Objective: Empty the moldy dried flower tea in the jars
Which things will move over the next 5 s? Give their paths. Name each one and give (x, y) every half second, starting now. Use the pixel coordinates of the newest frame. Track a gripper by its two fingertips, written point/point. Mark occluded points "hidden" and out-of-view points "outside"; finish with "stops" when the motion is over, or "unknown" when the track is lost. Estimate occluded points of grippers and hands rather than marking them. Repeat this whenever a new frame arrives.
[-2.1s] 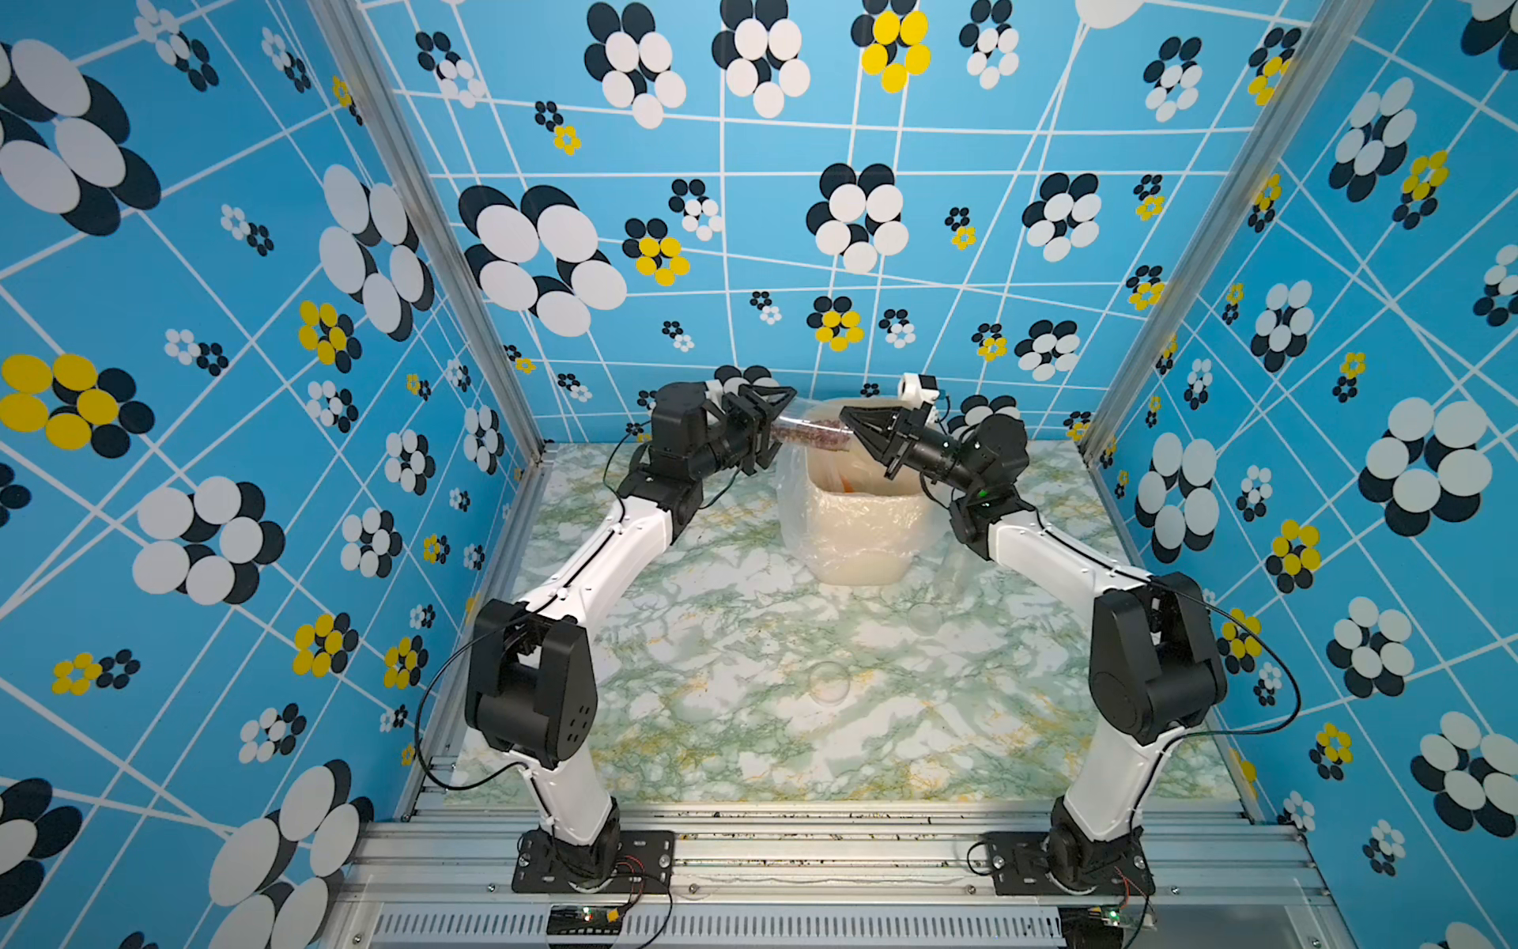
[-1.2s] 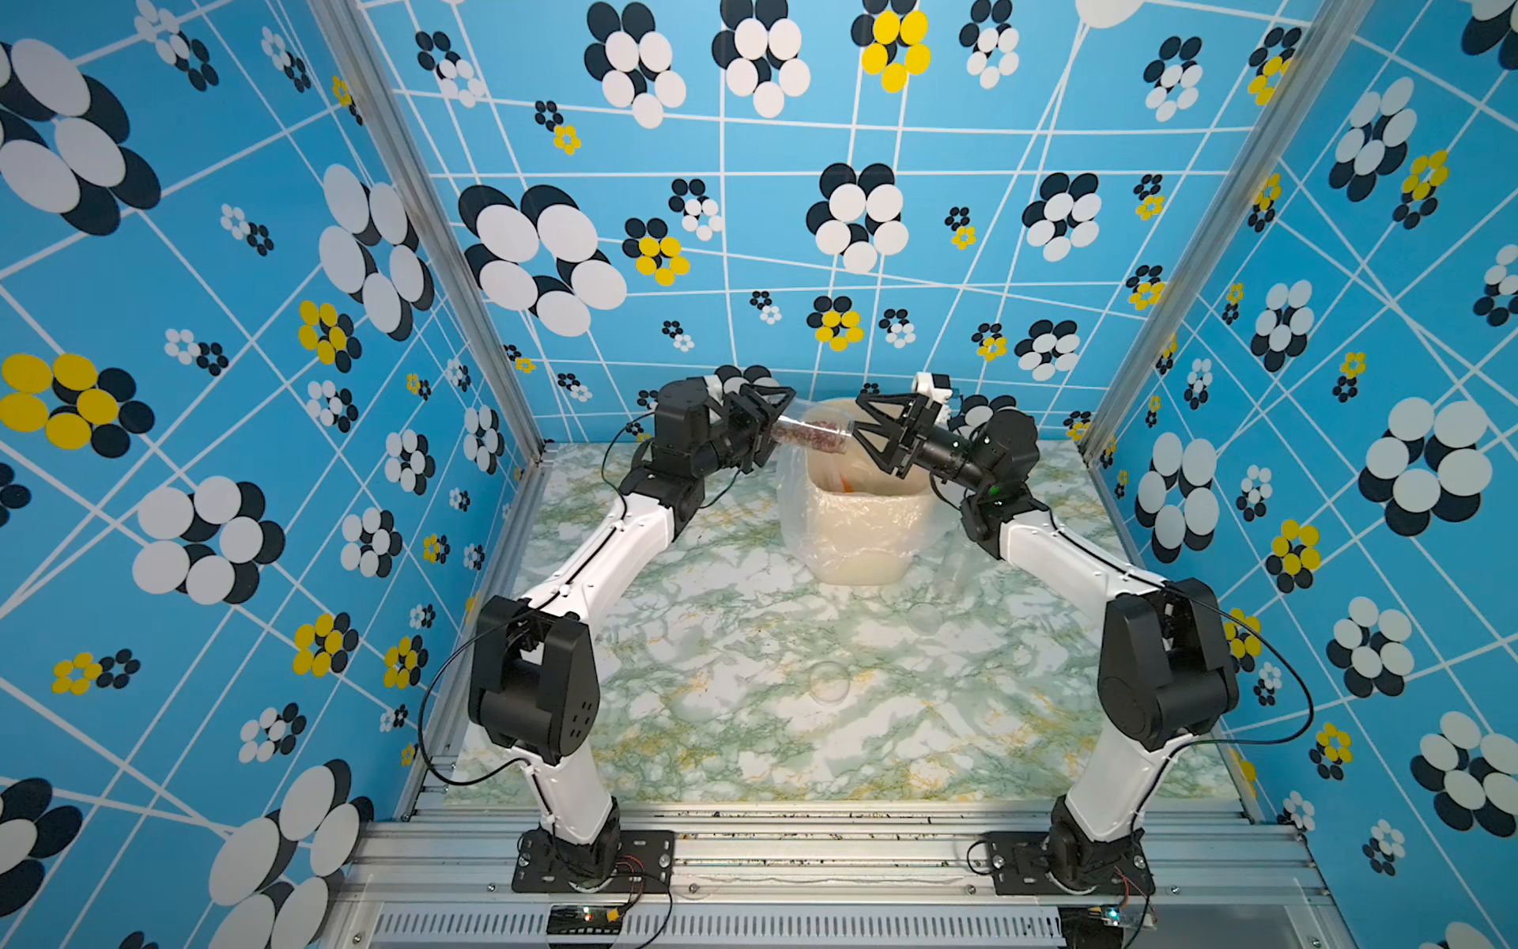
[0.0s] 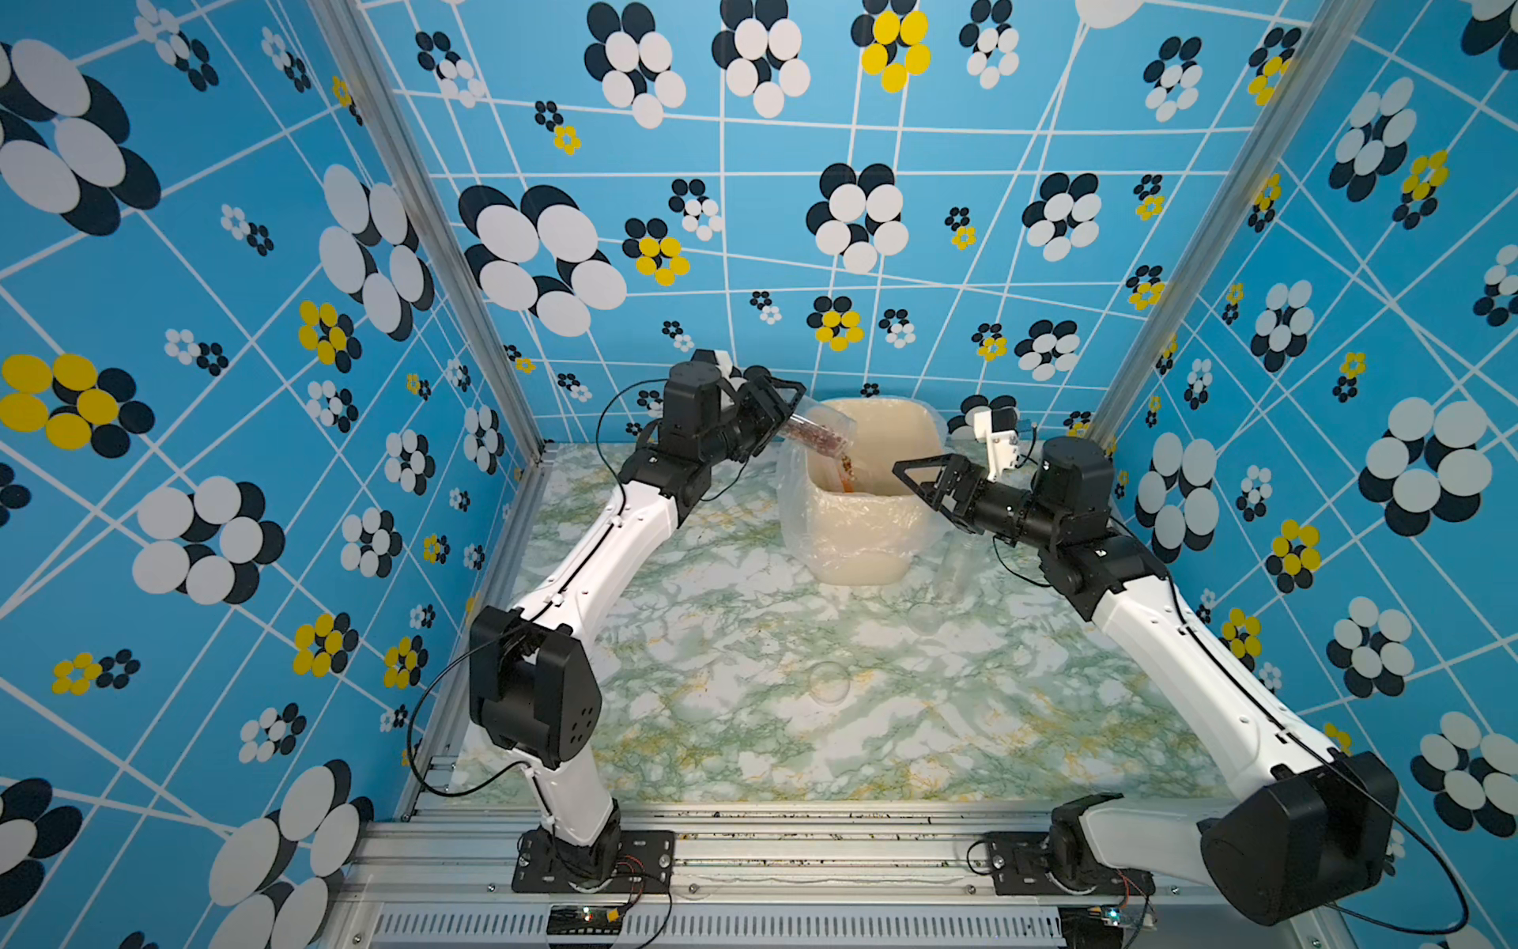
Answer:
clear plastic tea jar: (813, 427) (822, 427) (834, 427) (849, 429) hidden hidden (854, 441) (852, 443) (847, 434) (843, 424) (842, 421)
robot's left gripper: (780, 410)/(801, 385) (786, 404)/(810, 382) (792, 394)/(822, 377) (822, 384)/(863, 383) (835, 401)/(875, 413) (836, 405)/(877, 412) (841, 408)/(882, 414) (822, 413)/(859, 403) (796, 414)/(817, 388) (810, 411)/(819, 379) (814, 411)/(821, 379)
robot's right gripper: (895, 468)/(920, 487) (905, 501)/(936, 515) (908, 518)/(941, 532) (910, 524)/(944, 537) (911, 529)/(947, 540) (911, 530)/(948, 541) (911, 531)/(948, 542) (912, 530)/(949, 542) (916, 497)/(940, 520) (907, 446)/(916, 479) (876, 415)/(881, 451)

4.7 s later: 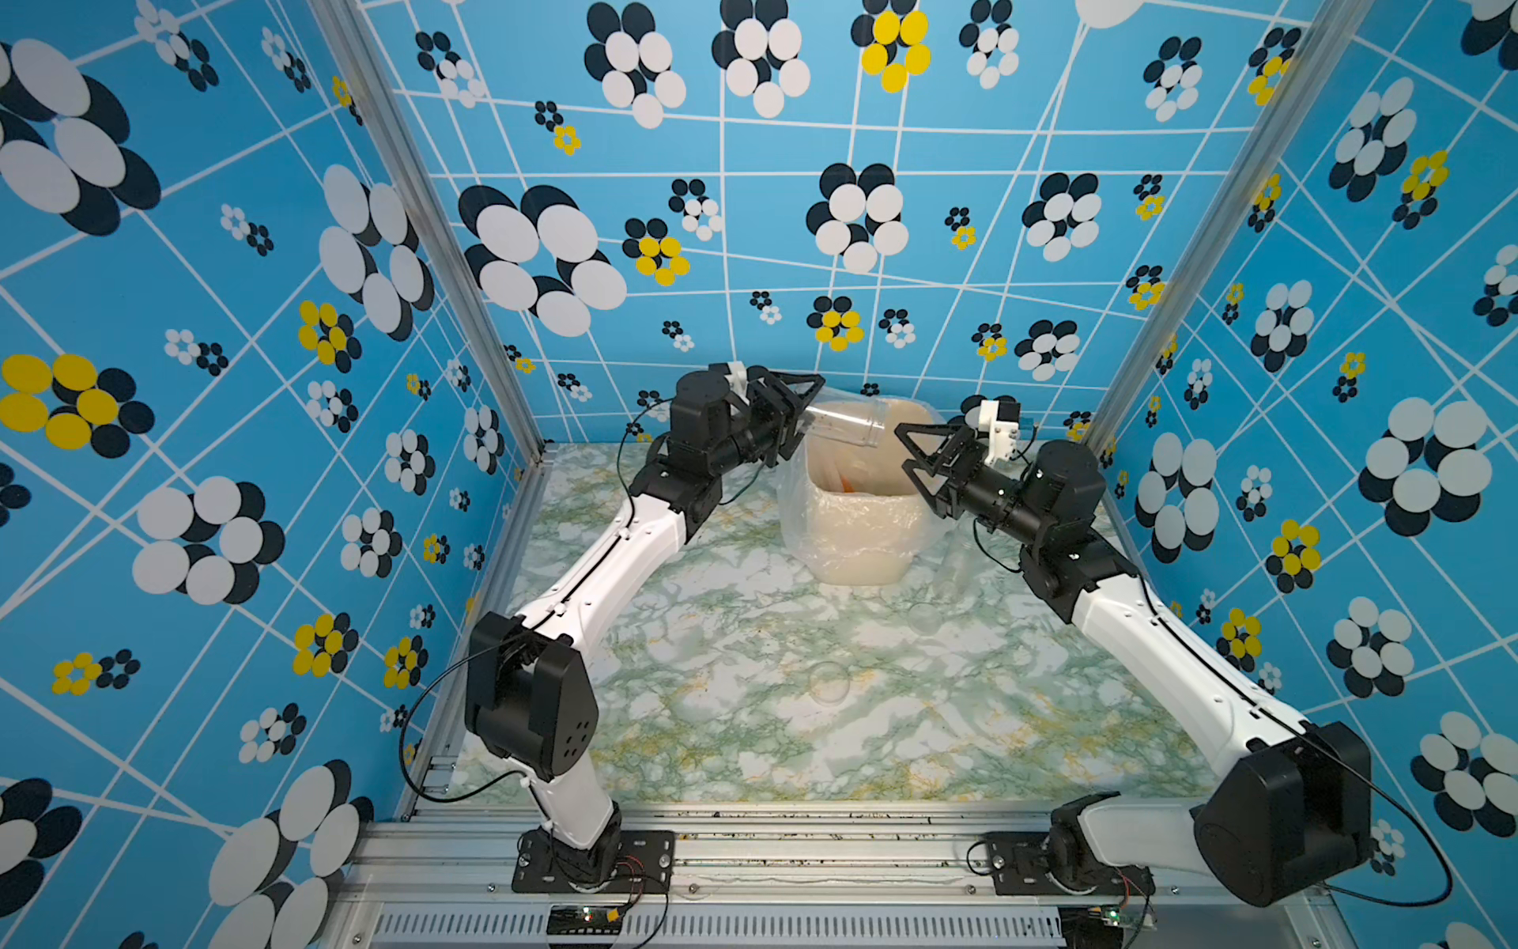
clear plastic tea jar: (842, 420) (842, 422) (844, 422) (844, 422) (844, 422) (848, 433) (868, 496) (886, 580) (880, 624) (872, 644) (870, 650)
robot's left gripper: (811, 410)/(819, 378) (814, 417)/(822, 384) (818, 416)/(825, 384) (820, 417)/(827, 384) (815, 420)/(827, 378) (780, 413)/(810, 376) (701, 472)/(760, 469) (684, 522)/(744, 528) (677, 525)/(737, 529) (667, 525)/(728, 526) (656, 532)/(718, 530)
robot's right gripper: (897, 429)/(904, 463) (870, 407)/(874, 443) (858, 401)/(858, 432) (855, 404)/(855, 429) (855, 403)/(854, 427) (863, 410)/(863, 431) (890, 489)/(907, 498) (894, 577)/(926, 574) (883, 618)/(919, 610) (864, 634)/(899, 625) (859, 643)/(895, 633)

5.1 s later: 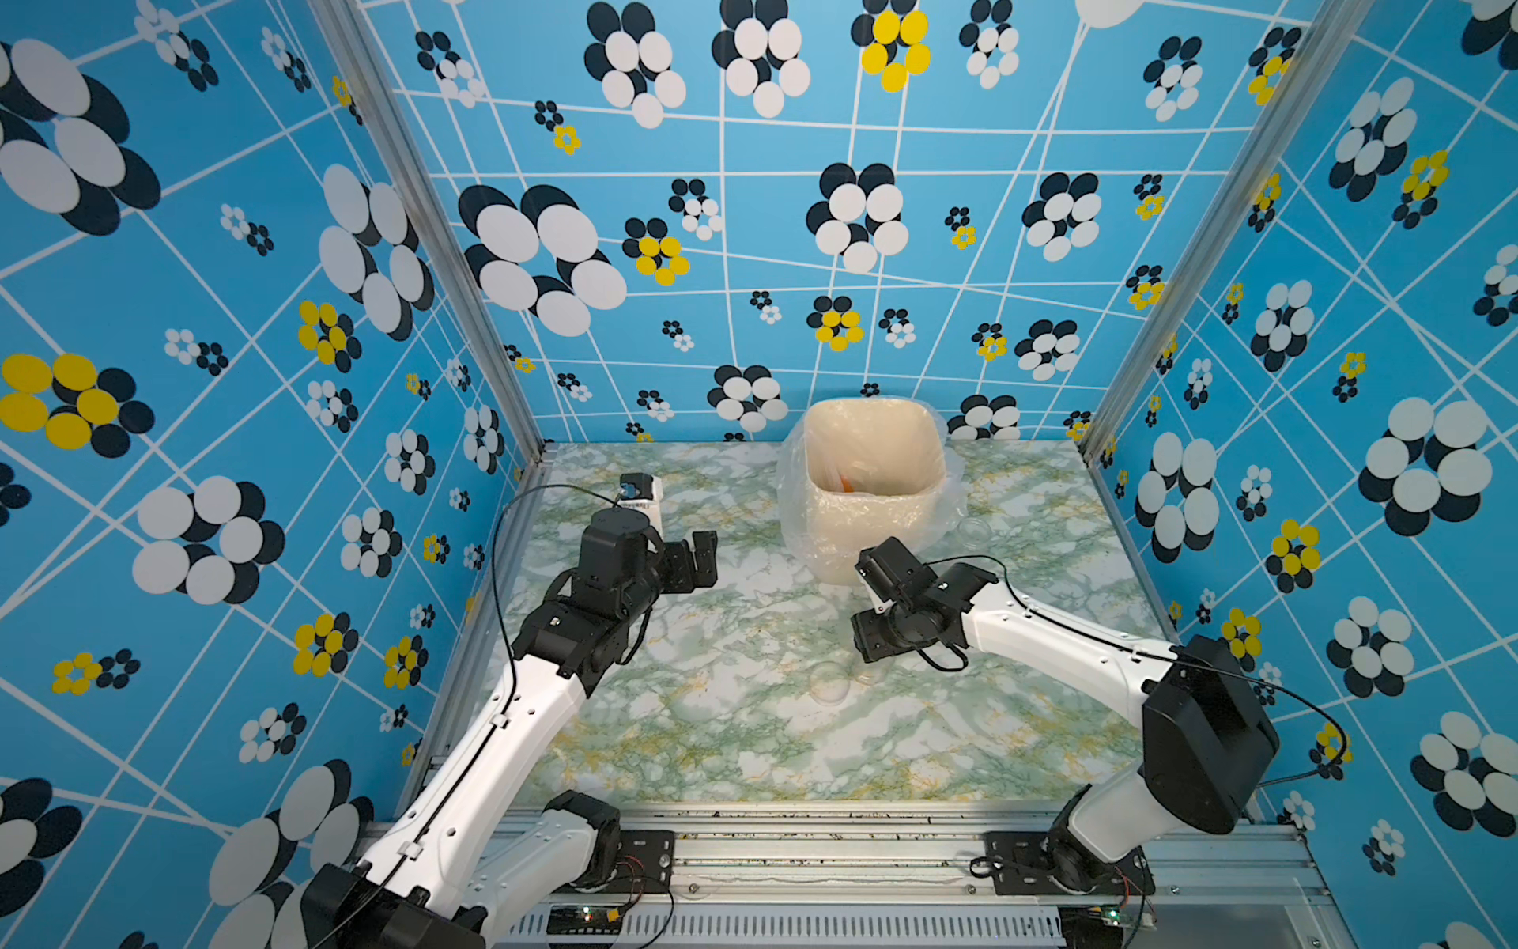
clear lidded jar of flower tea: hidden hidden (536, 709) (536, 709) (536, 709) (536, 709) (536, 709) (540, 707) (583, 661) (649, 589) (728, 579)
robot's left gripper: (652, 537)/(714, 535) (623, 559)/(690, 557) (566, 608)/(634, 582) (504, 696)/(562, 641) (487, 745)/(532, 680) (494, 722)/(535, 665) (505, 720)/(538, 671) (514, 715)/(537, 681) (530, 688)/(553, 655) (607, 577)/(642, 565) (704, 536)/(735, 546)
robot's right gripper: (858, 644)/(893, 633) (848, 653)/(900, 637) (858, 619)/(918, 603) (841, 589)/(899, 572) (834, 588)/(891, 570) (833, 588)/(890, 569) (833, 593)/(889, 575) (834, 600)/(890, 580) (834, 600)/(890, 579) (837, 601)/(890, 577) (826, 607)/(872, 576)

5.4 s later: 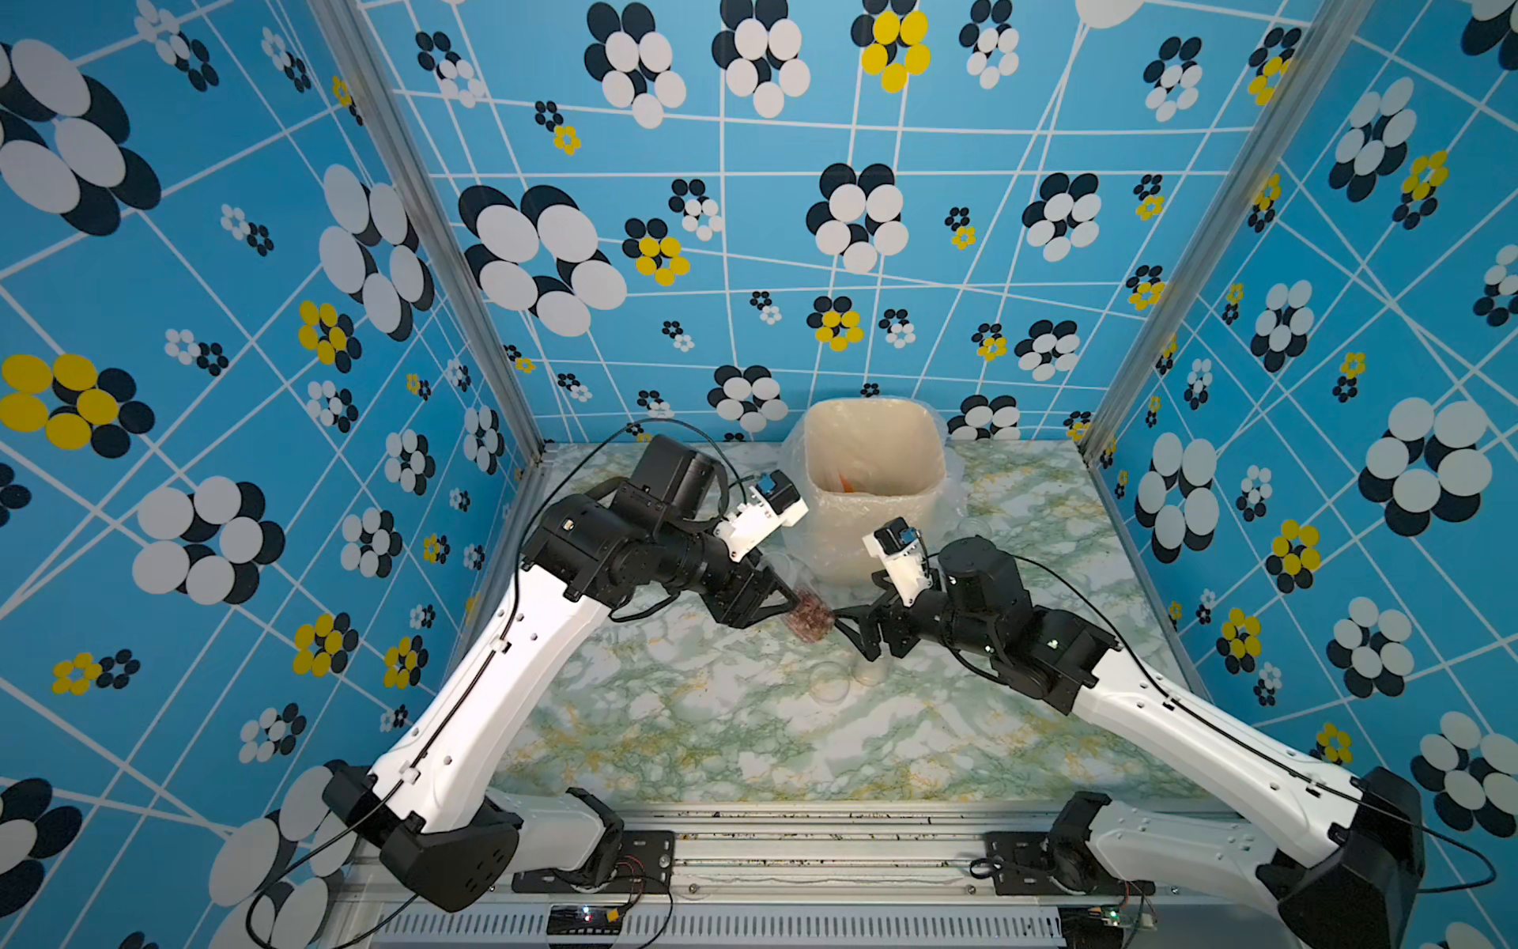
clear lidded jar of flower tea: (797, 605) (823, 645) (811, 622) (832, 603) (836, 599) (840, 595) (844, 591) (844, 595) (845, 593) (847, 586) (856, 560)
robot's left gripper: (779, 574)/(801, 602) (813, 602)/(829, 630) (801, 580)/(818, 607) (817, 565)/(834, 590) (821, 561)/(835, 581) (819, 555)/(835, 580) (798, 539)/(809, 576) (806, 552)/(818, 579) (815, 556)/(824, 577) (817, 545)/(831, 560) (828, 516)/(854, 524)
robot's right gripper: (829, 616)/(871, 579) (832, 631)/(868, 588) (853, 642)/(888, 591) (826, 647)/(854, 596) (816, 628)/(835, 589) (817, 625)/(831, 593) (829, 624)/(837, 594) (827, 634)/(833, 604) (827, 635)/(832, 605) (828, 618)/(838, 588) (834, 578)/(859, 553)

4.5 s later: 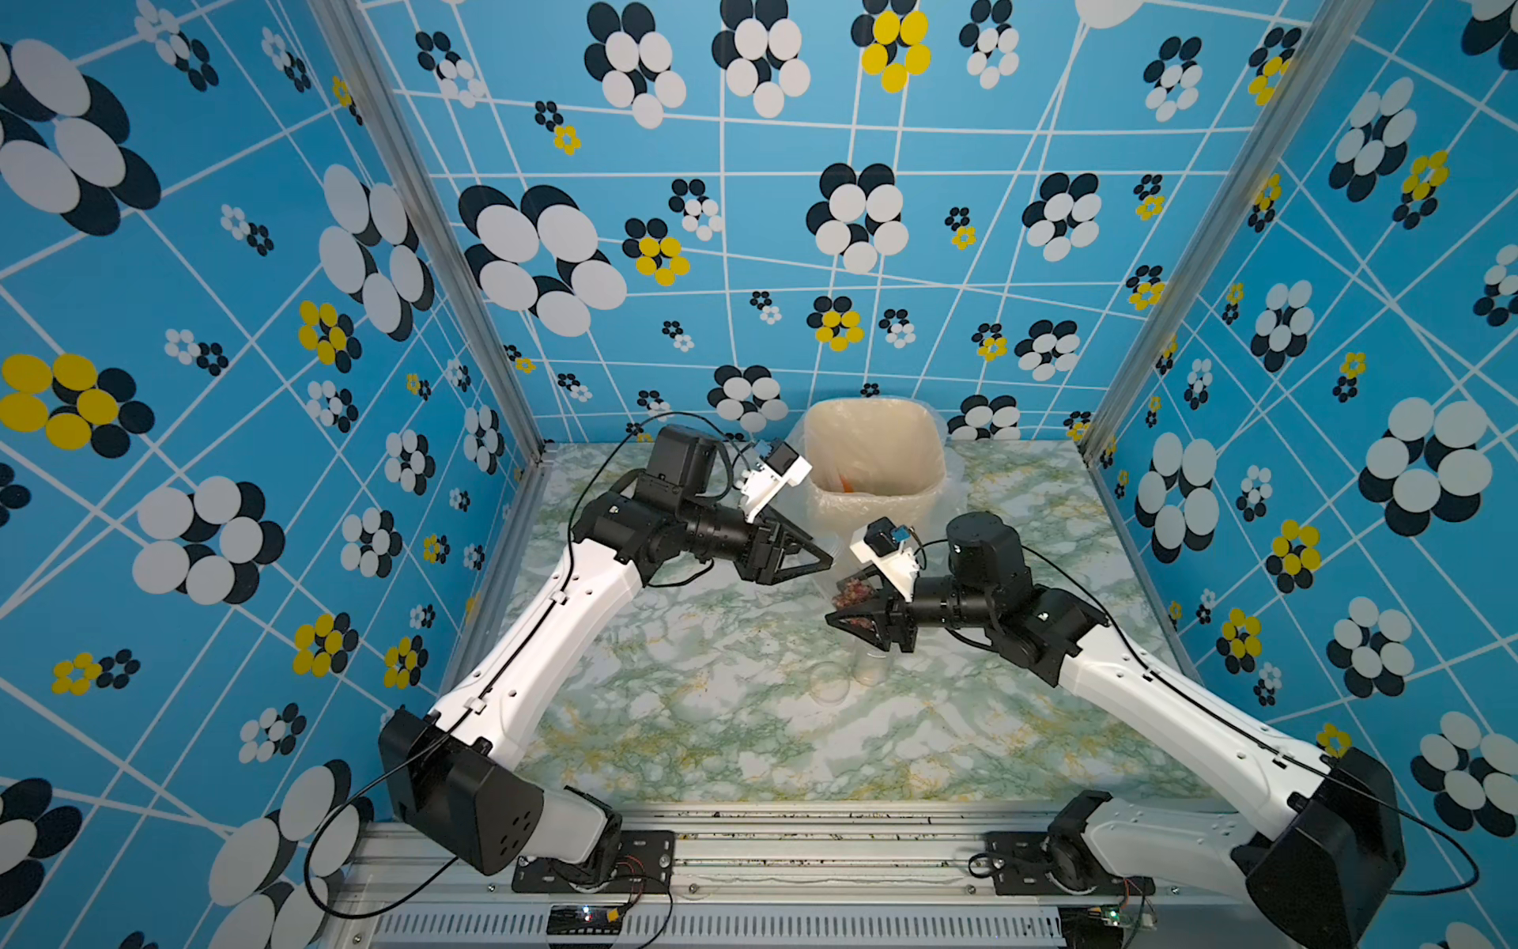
clear lidded jar of flower tea: (847, 586) (856, 560) (870, 553) (865, 555) (851, 577) (851, 579) (851, 579) (851, 579) (855, 567) stops
robot's left gripper: (817, 545)/(831, 560) (828, 516)/(854, 524) (823, 518)/(861, 531) (812, 522)/(829, 553) (826, 524)/(833, 551) (835, 539)/(843, 558) (826, 520)/(833, 538) (827, 529)/(835, 545) (834, 516)/(853, 530) (834, 502)/(862, 510) (826, 499)/(855, 531)
robot's right gripper: (828, 618)/(838, 588) (834, 578)/(859, 553) (851, 573)/(879, 552) (838, 593)/(852, 566) (829, 615)/(834, 589) (828, 616)/(833, 590) (829, 615)/(834, 589) (830, 618)/(836, 592) (833, 596)/(848, 572) (834, 572)/(860, 550) (838, 585)/(857, 559)

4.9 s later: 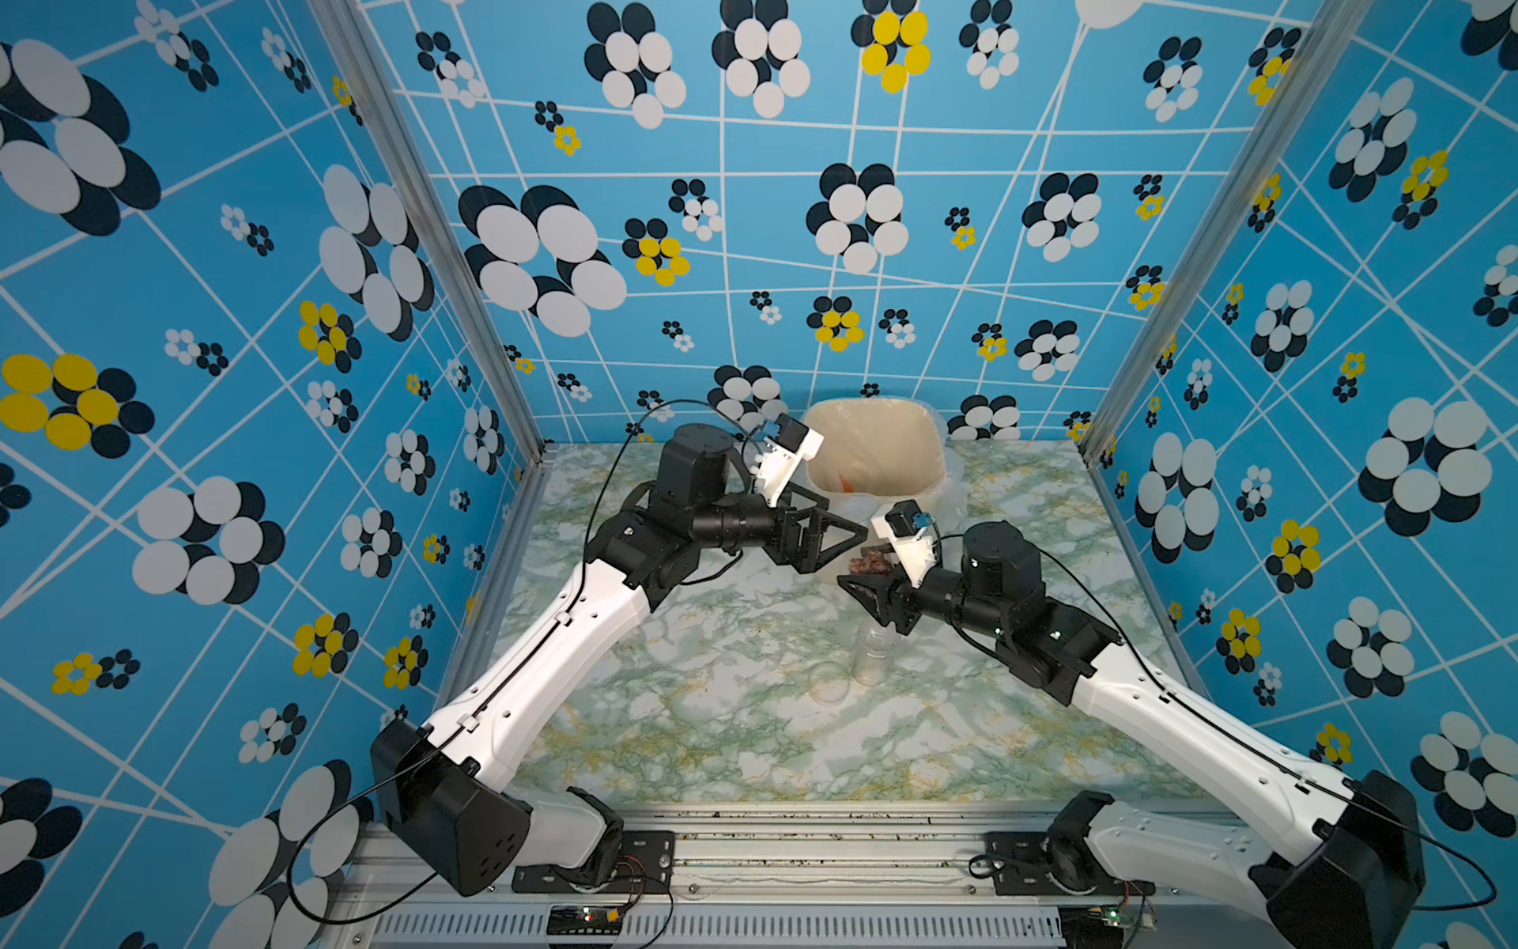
clear lidded jar of flower tea: (863, 555) (848, 573) (844, 575) (846, 568) (847, 550) (849, 550) (844, 565) (837, 579) (837, 577) (841, 554) (838, 542)
robot's left gripper: (830, 503)/(865, 531) (823, 506)/(833, 539) (828, 520)/(836, 543) (831, 520)/(842, 537) (827, 501)/(857, 509) (821, 496)/(863, 516) (819, 509)/(838, 546) (827, 519)/(832, 549) (827, 522)/(831, 543) (827, 499)/(849, 512) (816, 489)/(847, 497)
robot's right gripper: (839, 579)/(861, 554) (824, 610)/(832, 584) (820, 612)/(825, 587) (820, 604)/(829, 580) (823, 567)/(850, 547) (823, 577)/(846, 554) (819, 596)/(832, 568) (813, 618)/(818, 590) (812, 616)/(817, 590) (817, 580)/(836, 557) (811, 564)/(837, 544)

